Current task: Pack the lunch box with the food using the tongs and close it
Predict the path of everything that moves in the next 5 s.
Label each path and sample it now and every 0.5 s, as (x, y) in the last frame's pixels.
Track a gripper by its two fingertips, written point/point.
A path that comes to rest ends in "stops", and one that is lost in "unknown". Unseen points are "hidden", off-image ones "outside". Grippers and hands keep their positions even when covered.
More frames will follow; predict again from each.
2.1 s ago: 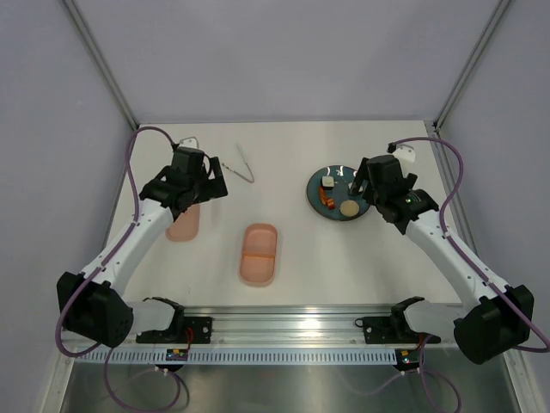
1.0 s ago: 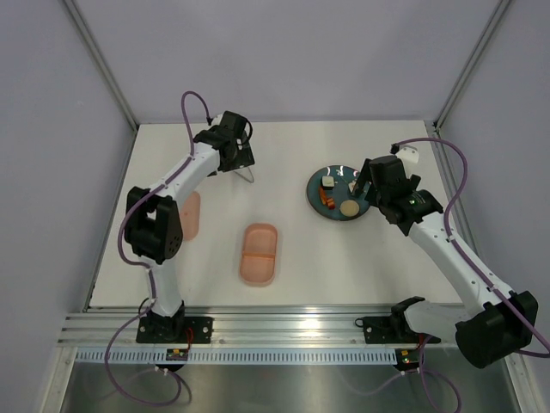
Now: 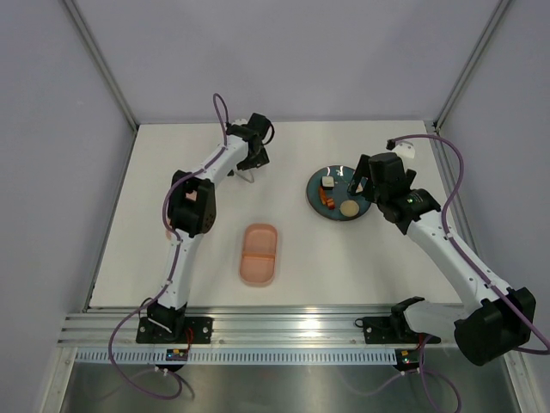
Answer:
metal tongs with white tips: (239, 165) (239, 165) (240, 164) (243, 164) (246, 167) (246, 178) (247, 177) (247, 176) (251, 169) (258, 162) (279, 178)
robot's left gripper: (231, 174)/(255, 166) (227, 179)/(248, 170) (231, 177)/(247, 170) (241, 180)/(252, 179) (244, 184)/(250, 184) (231, 198)/(257, 199) (235, 184)/(259, 185) (241, 185)/(256, 185) (245, 183)/(249, 183) (257, 170)/(261, 171) (274, 190)/(281, 192)
robot's right gripper: (356, 182)/(385, 191) (354, 184)/(383, 194) (352, 185)/(381, 195) (351, 186)/(379, 197) (351, 189)/(378, 199) (349, 190)/(377, 201) (350, 190)/(378, 201) stops

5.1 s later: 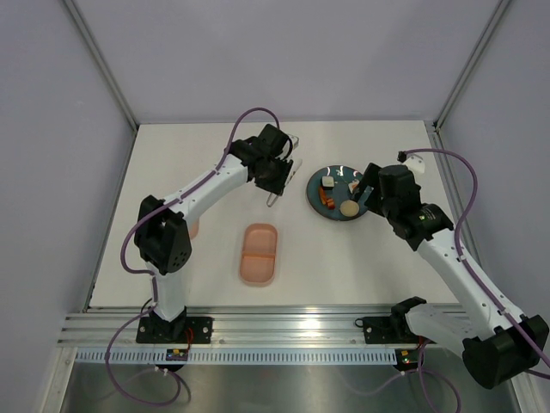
metal tongs with white tips: (284, 182) (286, 184) (287, 185) (304, 181) (308, 185) (308, 191) (304, 194) (292, 191) (287, 204) (283, 219) (294, 226)
dark teal plate: (339, 193) (339, 193) (339, 193) (339, 193) (337, 195) (334, 198) (329, 203) stops
sushi piece with pale centre: (327, 182) (327, 182) (327, 182) (327, 182) (324, 185) (319, 189) (315, 194) stops
sushi piece with orange centre: (355, 188) (355, 188) (355, 188) (355, 188) (351, 188) (347, 188) (343, 195) stops
round beige biscuit: (349, 208) (349, 208) (349, 208) (349, 208) (348, 209) (346, 210) (341, 218) stops
orange sausage: (322, 195) (322, 195) (322, 195) (322, 195) (320, 199) (316, 203) (312, 208) stops
red-brown meat piece: (331, 203) (331, 203) (331, 203) (331, 203) (329, 206) (327, 209) (321, 215) stops
robot's left gripper: (274, 190)/(281, 193) (276, 192)/(283, 195) (278, 192)/(286, 196) (294, 188)/(300, 191) (300, 196)/(306, 200) (298, 199)/(304, 202) (295, 203)/(301, 206) (284, 199)/(290, 203) (283, 201)/(291, 205) (290, 198)/(299, 202) (291, 196)/(298, 200)
robot's right gripper: (356, 190)/(383, 202) (356, 191)/(384, 204) (370, 188)/(387, 198) (384, 166)/(392, 173) (367, 175)/(375, 182) (351, 174)/(359, 181) (349, 180)/(358, 188) (361, 167)/(376, 179) (353, 178)/(371, 190) (354, 180)/(372, 192) (356, 182)/(375, 194)

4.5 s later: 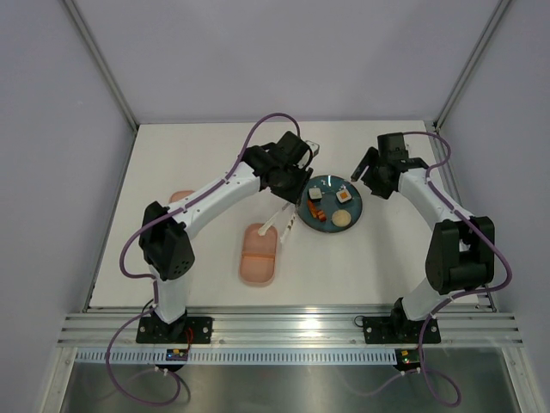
metal tongs with white tips: (283, 219) (294, 227) (297, 228) (297, 228) (292, 226) (266, 213) (255, 201) (254, 199) (261, 196) (268, 193) (268, 193)
pink divided lunch box: (259, 254) (259, 254) (259, 254) (259, 254) (259, 254) (249, 254) (244, 254) stops
robot's left gripper: (290, 198)/(299, 202) (291, 196)/(298, 200) (283, 206)/(295, 211) (279, 213)/(290, 216) (282, 211)/(287, 212) (261, 200)/(261, 200) (228, 205)/(247, 195) (232, 212)/(248, 207) (258, 211)/(274, 205) (266, 168)/(280, 165) (268, 171)/(283, 167)

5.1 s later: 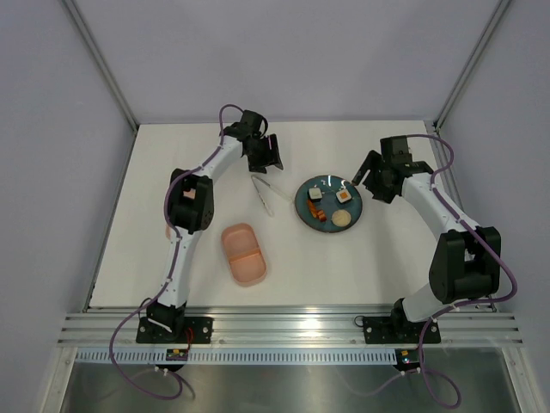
metal tongs with white tips: (268, 193) (264, 201) (260, 208) (257, 213) (256, 210) (253, 198) stops
robot's left gripper: (266, 172)/(281, 168) (247, 193)/(263, 188) (227, 203)/(246, 200) (251, 194)/(275, 208) (249, 193)/(271, 206) (231, 175)/(254, 176) (227, 179)/(253, 183) (239, 189)/(259, 203) (240, 193)/(258, 207) (239, 192)/(258, 205) (240, 191)/(258, 203)

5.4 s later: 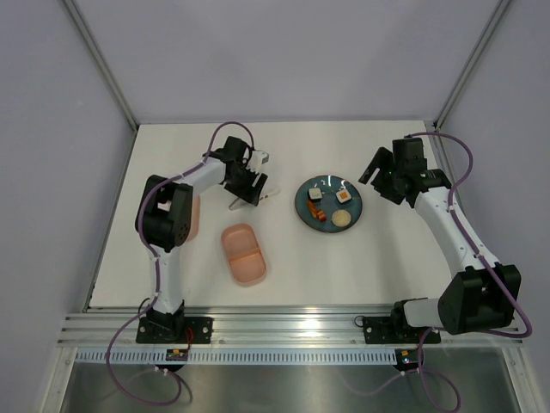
metal tongs with white tips: (252, 194) (258, 198) (261, 200) (261, 200) (261, 200) (262, 200) (260, 190) (259, 183) (260, 184) (260, 187) (262, 195)
robot's left gripper: (243, 196)/(258, 204) (250, 202)/(267, 210) (242, 204)/(259, 214) (244, 203)/(260, 213) (248, 203)/(261, 214) (252, 205)/(260, 211) (254, 207)/(256, 209) (252, 190)/(255, 192) (250, 191)/(256, 195) (251, 194)/(257, 198) (252, 199)/(259, 204)

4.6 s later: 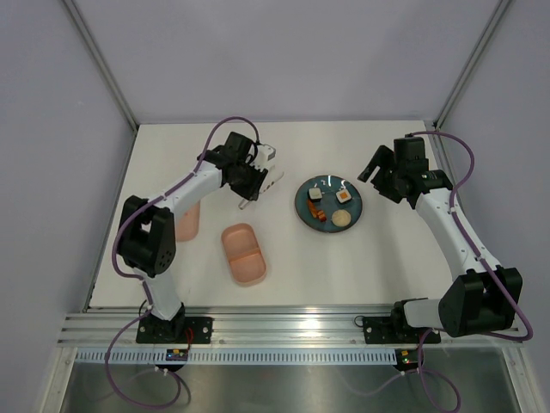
metal tongs with white tips: (260, 188) (262, 195) (263, 197) (264, 198) (272, 197) (281, 201) (287, 207) (294, 212) (298, 214) (300, 218) (302, 221)
robot's left gripper: (251, 194)/(257, 198) (252, 199)/(259, 204) (253, 201)/(260, 206) (253, 201)/(261, 206) (260, 204)/(265, 207) (274, 207)/(277, 210) (276, 220)/(281, 222) (286, 217)/(292, 218) (290, 223)/(297, 224) (292, 226)/(300, 226) (294, 228)/(302, 229)

